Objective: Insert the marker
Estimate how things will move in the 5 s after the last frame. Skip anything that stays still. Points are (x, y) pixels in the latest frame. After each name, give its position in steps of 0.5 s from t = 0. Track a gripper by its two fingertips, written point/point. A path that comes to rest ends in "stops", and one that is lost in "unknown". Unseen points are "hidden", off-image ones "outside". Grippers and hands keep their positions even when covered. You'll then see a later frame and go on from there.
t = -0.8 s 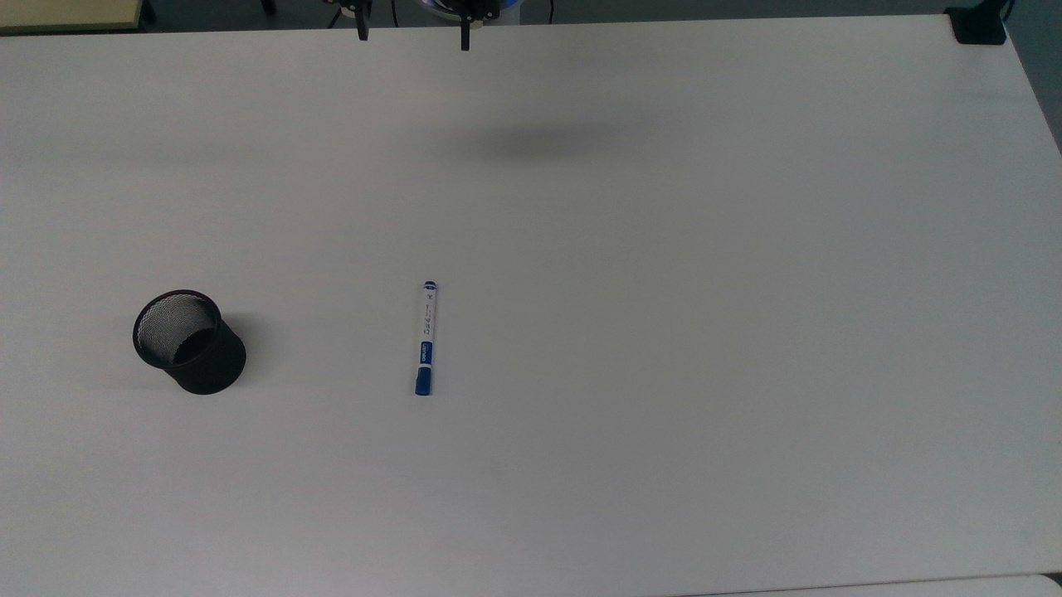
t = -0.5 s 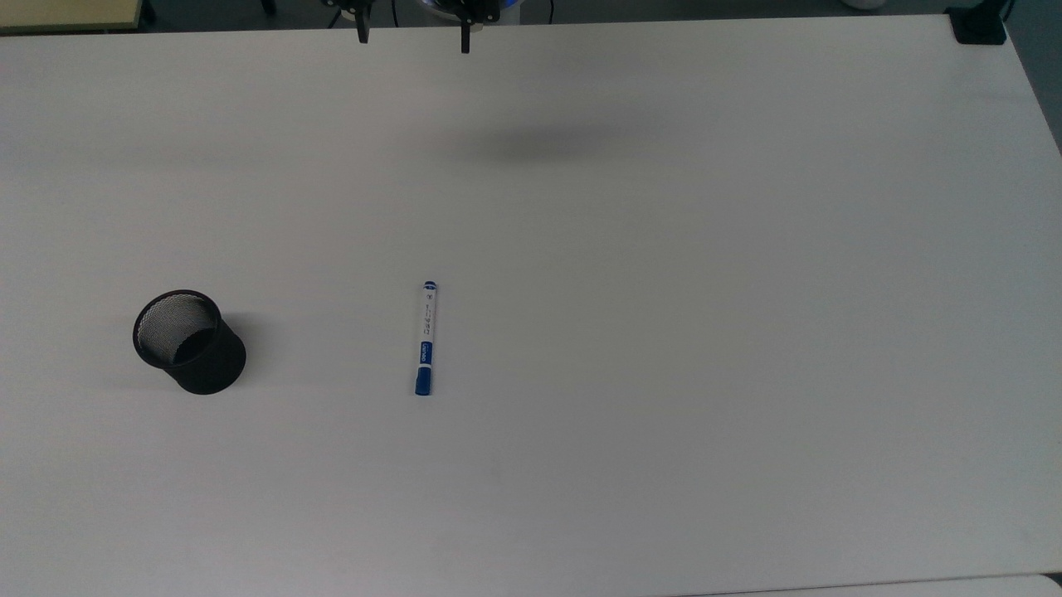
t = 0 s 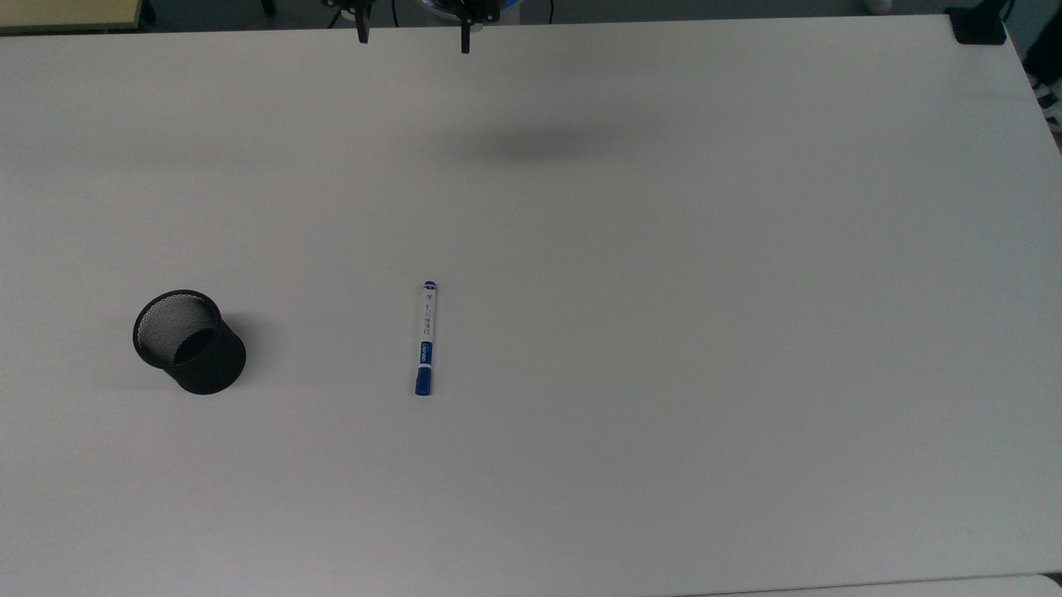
blue and white marker: (426, 338) (426, 338) (426, 338) (426, 338) (426, 338) (426, 338) (426, 338) (425, 339) (394, 340) (284, 332) (160, 329)
gripper: (368, 37)/(460, 46) (370, 47)/(462, 55) (379, 147)/(468, 154) (386, 287)/(467, 293) (400, 356)/(460, 362) (408, 379)/(451, 382) (408, 382)/(442, 384) (413, 384)/(429, 385) (386, 388)/(401, 389) (266, 357)/(284, 362) (115, 349)/(133, 356)

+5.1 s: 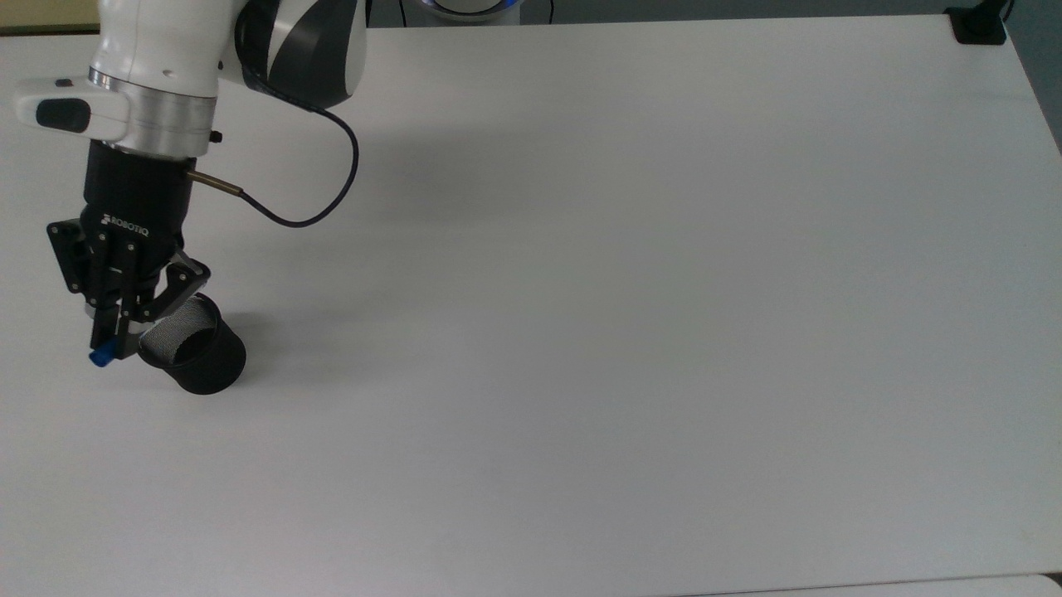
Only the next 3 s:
blue and white marker: (144, 328) (128, 323) (133, 323) (155, 336) (176, 343) stops
gripper: (105, 349)/(123, 356) (75, 343)/(93, 350) (83, 345)/(101, 351) (110, 355)/(129, 361) (81, 336)/(157, 362) (137, 334)/(225, 361) (307, 225)/(402, 246)

